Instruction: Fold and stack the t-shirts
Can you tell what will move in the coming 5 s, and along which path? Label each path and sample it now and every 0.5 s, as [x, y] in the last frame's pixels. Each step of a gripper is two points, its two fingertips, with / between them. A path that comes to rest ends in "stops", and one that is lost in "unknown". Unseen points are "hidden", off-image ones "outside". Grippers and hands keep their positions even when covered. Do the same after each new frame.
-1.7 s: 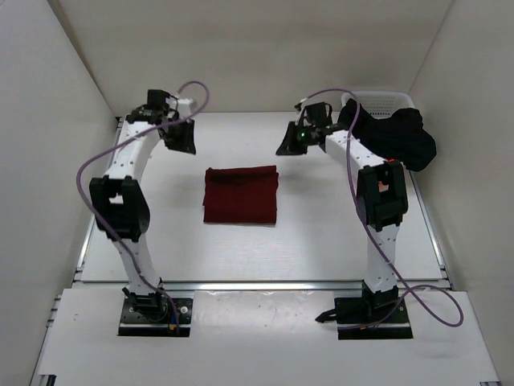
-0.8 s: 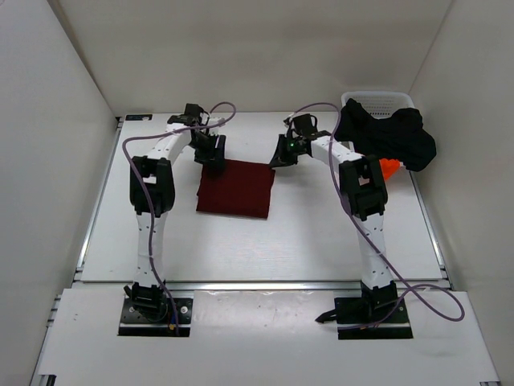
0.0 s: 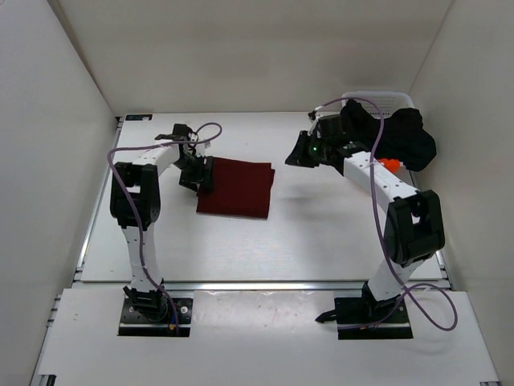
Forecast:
dark red t-shirt: [235, 188] [215, 174] [172, 152] [143, 142] [137, 142] stops
black t-shirt: [387, 136] [387, 136] [387, 136] [387, 136] [387, 136] [387, 136] [376, 116] [364, 94] [349, 80] [292, 161] [249, 224]
robot's left gripper: [198, 190]/[213, 190] [201, 181]/[201, 181] [140, 148]/[140, 148] [112, 145]/[117, 147] [110, 129]/[131, 136] [205, 140]/[225, 154] [201, 174]/[221, 183] [197, 183]/[217, 191] [181, 182]/[202, 187] [151, 167]/[176, 169] [151, 188]/[175, 191]
robot's right gripper: [286, 161]/[289, 162] [306, 155]/[308, 155] [302, 150]/[304, 151] [292, 148]/[294, 148] [287, 146]/[291, 147] [403, 127]/[427, 138] [403, 153]/[411, 156] [396, 120]/[398, 121] [332, 17]/[334, 17] [336, 108]/[348, 108] [254, 212]/[275, 194]

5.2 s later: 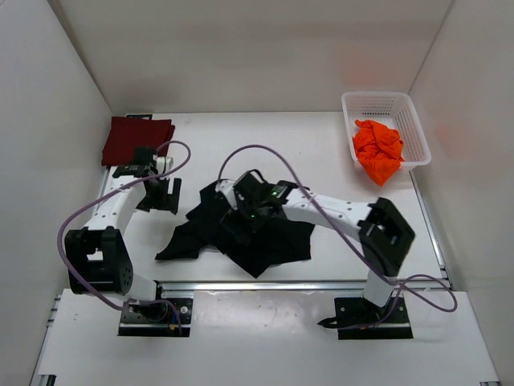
black t-shirt: [249, 224] [247, 231] [237, 223] [253, 214] [253, 216] [254, 212] [259, 196] [260, 196] [260, 196] [262, 195] [258, 199]
robot's left gripper: [150, 210]/[174, 212] [145, 221]/[170, 221] [143, 216]/[168, 218] [155, 183]/[179, 187] [177, 222]/[199, 232] [191, 228]/[191, 228] [174, 141]/[194, 146] [192, 197]/[211, 209] [200, 208]/[218, 218] [214, 211]/[214, 211] [168, 202]/[172, 204]
robot's right gripper: [239, 239]/[254, 215] [219, 239]/[222, 236] [213, 192]/[215, 190] [287, 130]/[313, 133] [279, 218]/[307, 215] [274, 239]/[280, 239] [318, 213]/[321, 214] [315, 236]/[329, 241] [302, 248]/[319, 250] [297, 237]/[301, 238] [343, 225]/[345, 226]

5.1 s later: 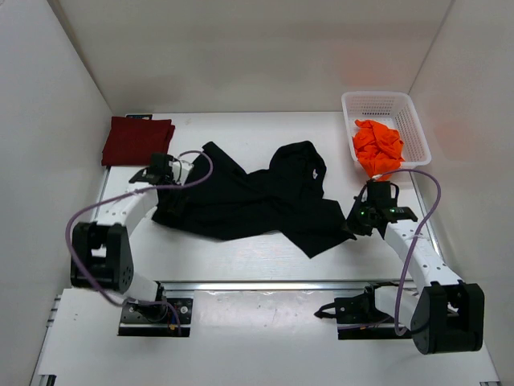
black t-shirt: [258, 199] [255, 201] [253, 203] [255, 193] [264, 160] [271, 147] [270, 135] [269, 122] [276, 167] [266, 192] [264, 175]
robot's left gripper: [159, 202]/[178, 211] [152, 205]/[174, 210] [168, 214]/[178, 215] [164, 220]/[166, 221] [167, 122]/[167, 122] [160, 132]/[160, 132] [160, 217]/[160, 217] [169, 91]/[169, 91] [165, 165]/[165, 165] [164, 225]/[164, 225] [162, 163]/[162, 163]
robot's right gripper: [342, 228]/[344, 229] [332, 240]/[334, 240] [331, 244]/[333, 245] [332, 246]/[334, 247] [348, 147]/[350, 148] [354, 156]/[356, 156] [335, 227]/[337, 227] [390, 65]/[393, 66] [354, 210]/[356, 211] [352, 234]/[354, 235] [346, 192]/[348, 193]

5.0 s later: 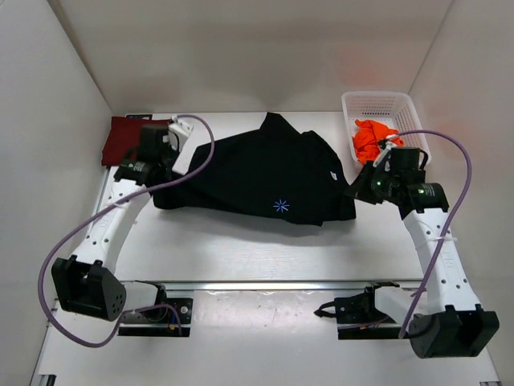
black t-shirt: [263, 175] [267, 193] [263, 201] [263, 201] [265, 201] [266, 199] [265, 192] [265, 192] [265, 192] [266, 193] [270, 194]
robot's left gripper: [162, 163]/[162, 163] [170, 225]/[170, 226] [148, 198]/[168, 209] [188, 143]/[202, 148] [186, 159]/[196, 161] [201, 165]/[201, 165] [201, 144]/[211, 154] [197, 143]/[215, 150] [178, 168]/[198, 172] [195, 175]/[195, 175] [229, 210]/[238, 231]
robot's right gripper: [346, 192]/[348, 193] [344, 250]/[348, 251] [312, 199]/[322, 199] [289, 163]/[294, 164] [297, 170]/[299, 170] [306, 171]/[308, 172] [310, 173]/[312, 173] [312, 175]/[314, 175] [315, 179]/[318, 179] [323, 196]/[325, 196] [324, 202]/[326, 203]

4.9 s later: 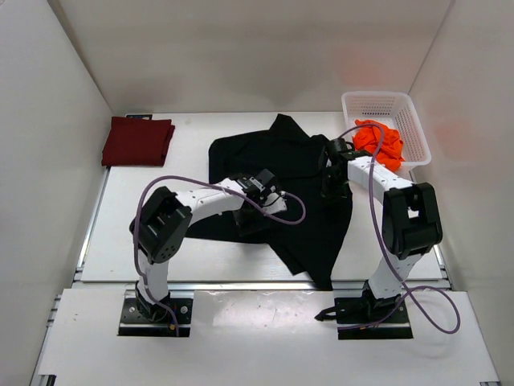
black t-shirt: [270, 194] [270, 194] [270, 194] [270, 194] [277, 201] [277, 201] [277, 201] [276, 201] [265, 188] stops
robot's left gripper: [234, 207]/[241, 230] [204, 129]/[223, 137] [202, 166]/[220, 168] [216, 169]/[216, 169] [259, 201]/[267, 214] [240, 175]/[253, 186] [238, 192]/[250, 200] [242, 191]/[242, 191] [200, 117]/[203, 118] [165, 146]/[188, 149] [145, 194]/[168, 197]
robot's right gripper: [324, 202]/[326, 203] [324, 204]/[326, 204] [324, 202]/[326, 202] [323, 207]/[325, 208] [322, 211]/[324, 211] [327, 216]/[329, 216] [326, 215]/[328, 215] [326, 218]/[328, 218] [324, 218]/[326, 218] [320, 207]/[330, 208] [324, 262]/[338, 265]

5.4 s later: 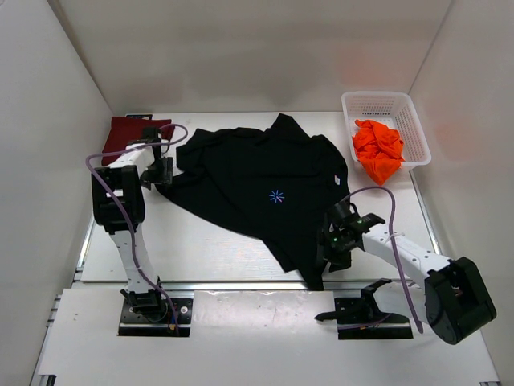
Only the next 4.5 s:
black t-shirt: [265, 190] [266, 152] [260, 114] [255, 170] [253, 206] [259, 154] [265, 152] [270, 187] [271, 199] [269, 199]
robot's left gripper: [151, 189]/[167, 189] [164, 188]/[164, 188] [140, 73]/[140, 73] [161, 210]/[161, 210] [153, 227]/[153, 227] [151, 87]/[151, 87] [144, 148]/[144, 148] [152, 206]/[152, 206] [155, 235]/[155, 235] [157, 217]/[157, 217]
robot's right gripper: [315, 266]/[330, 269] [310, 256]/[312, 256] [357, 99]/[359, 100] [332, 234]/[334, 234] [335, 246]/[337, 247] [337, 100]/[338, 101] [353, 160]/[355, 160] [350, 233]/[353, 234] [346, 236]/[348, 236] [339, 218]/[341, 218]

